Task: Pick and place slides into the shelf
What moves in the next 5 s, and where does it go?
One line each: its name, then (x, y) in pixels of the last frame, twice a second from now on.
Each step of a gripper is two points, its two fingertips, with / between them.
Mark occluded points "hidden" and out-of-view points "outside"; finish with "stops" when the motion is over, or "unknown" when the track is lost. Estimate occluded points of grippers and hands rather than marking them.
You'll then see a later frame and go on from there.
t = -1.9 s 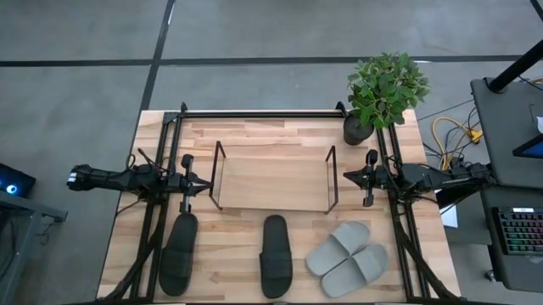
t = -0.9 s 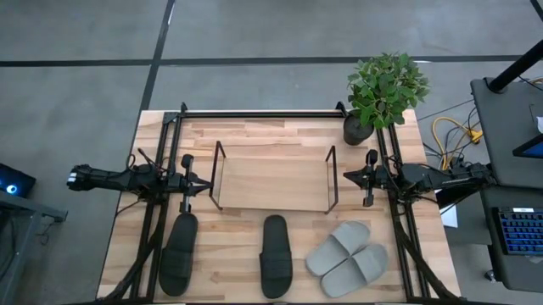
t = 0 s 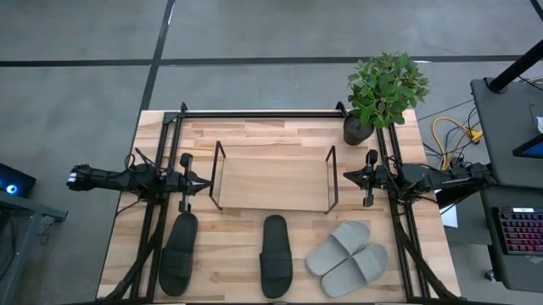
robot's left gripper: (212, 184)/(212, 184) (212, 184)/(212, 184) (213, 185)/(213, 185) (215, 183)/(215, 183) (207, 171)/(207, 171) (212, 185)/(212, 187) (213, 181)/(212, 187) (214, 181)/(213, 187) (214, 181)/(213, 187) (218, 182)/(216, 188) (235, 198)/(232, 204)
robot's right gripper: (343, 174)/(343, 174) (343, 174)/(343, 174) (343, 173)/(343, 173) (345, 173)/(345, 173) (353, 166)/(353, 166) (368, 186)/(367, 182) (344, 199)/(340, 190) (327, 215)/(324, 208) (322, 227)/(319, 220) (316, 230)/(313, 224) (316, 230)/(313, 224)

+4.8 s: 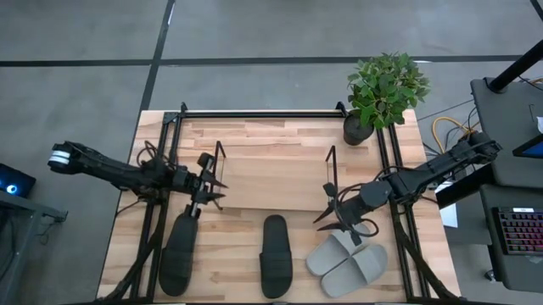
robot's left gripper: (227, 188)/(225, 194) (253, 211)/(250, 217) (266, 219)/(263, 225) (269, 221)/(267, 227) (271, 231)/(265, 242) (271, 242)/(267, 252) (269, 249)/(265, 259) (269, 257)/(265, 267) (270, 258)/(266, 267) (273, 254)/(271, 262) (272, 259)/(272, 259)

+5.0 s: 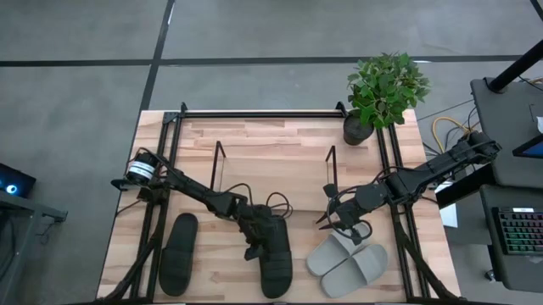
black slide: (276, 257) (275, 257) (276, 258) (278, 244) (278, 227) (276, 216) (275, 202) (279, 183) stops
robot's left gripper: (272, 259)/(272, 259) (270, 261)/(270, 261) (272, 263)/(272, 263) (277, 251)/(277, 251) (273, 226)/(273, 226) (271, 222)/(271, 222) (269, 213)/(269, 213) (272, 191)/(272, 191) stops
robot's right gripper: (318, 229)/(316, 224) (318, 228)/(316, 225) (318, 228)/(316, 224) (324, 224)/(321, 220) (320, 225)/(318, 221) (304, 217)/(299, 202) (297, 219)/(291, 204) (304, 220)/(303, 210) (302, 218)/(300, 213) (303, 226)/(303, 219) (300, 218)/(299, 211)

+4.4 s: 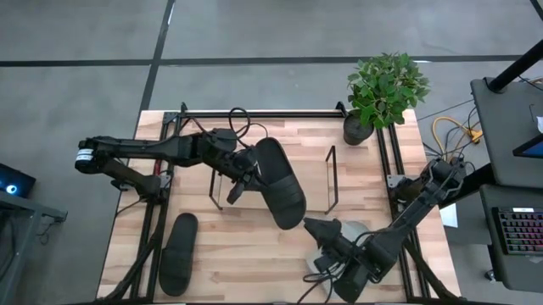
black slide: (280, 183) (280, 185) (281, 187) (281, 187) (282, 186) (283, 184) (287, 180) (296, 174) (301, 178) (299, 185) (310, 186)
robot's left gripper: (270, 189)/(270, 189) (271, 192)/(271, 192) (271, 192)/(271, 192) (271, 192)/(271, 192) (274, 188)/(274, 188) (274, 187)/(274, 187) (275, 182)/(273, 188) (252, 157)/(250, 166) (241, 152)/(240, 161) (246, 154)/(245, 164) (246, 154)/(245, 164)
robot's right gripper: (304, 224)/(303, 219) (300, 220)/(300, 214) (293, 220)/(293, 213) (293, 217)/(292, 214) (293, 216)/(293, 213) (294, 212)/(294, 211) (296, 209)/(296, 208) (300, 204)/(301, 203) (303, 206)/(304, 204) (300, 211)/(301, 210) (310, 210)/(311, 209)

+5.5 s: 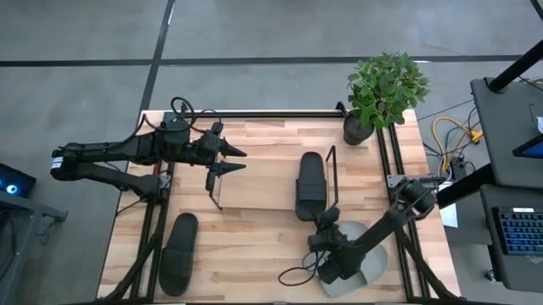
robot's right gripper: (312, 211)/(312, 210) (318, 211)/(318, 210) (320, 212)/(320, 210) (320, 216)/(322, 209) (320, 221)/(321, 212) (322, 222)/(324, 213) (315, 211)/(318, 202) (326, 196)/(333, 187) (326, 212)/(330, 204) (308, 271)/(305, 264) (319, 232)/(319, 227)

